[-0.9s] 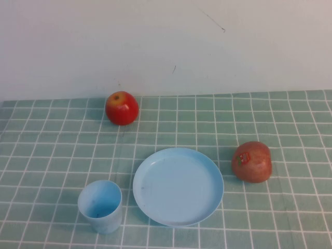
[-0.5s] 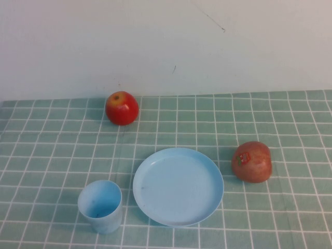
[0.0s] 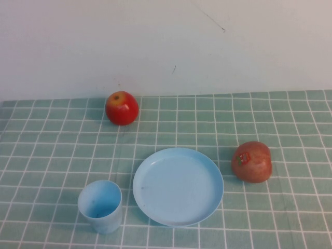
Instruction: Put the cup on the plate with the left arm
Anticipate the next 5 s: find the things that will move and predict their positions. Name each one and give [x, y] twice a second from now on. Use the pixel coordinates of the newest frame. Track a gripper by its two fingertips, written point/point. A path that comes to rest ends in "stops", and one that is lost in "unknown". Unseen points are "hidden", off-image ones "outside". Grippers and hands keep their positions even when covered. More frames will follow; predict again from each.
light blue cup: [101, 206] [101, 206] [101, 206] [101, 206] [101, 206] [101, 206] [101, 206] [101, 206] [101, 206] [101, 206] [109, 199]
robot's left gripper: outside outside outside outside outside outside [7, 169]/[7, 169] [38, 175]/[53, 171] [56, 181]/[75, 176] [66, 174]/[87, 175] [83, 203]/[97, 204]

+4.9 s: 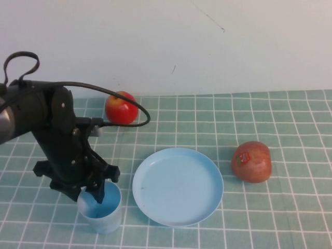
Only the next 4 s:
light blue cup: [101, 206] [143, 170] [166, 164] [171, 172] stops
robot's left gripper: [79, 196]/[98, 197] [104, 180]/[105, 180] [157, 156]/[157, 156] [150, 156]/[167, 162] [139, 79]/[140, 79] outside outside outside outside

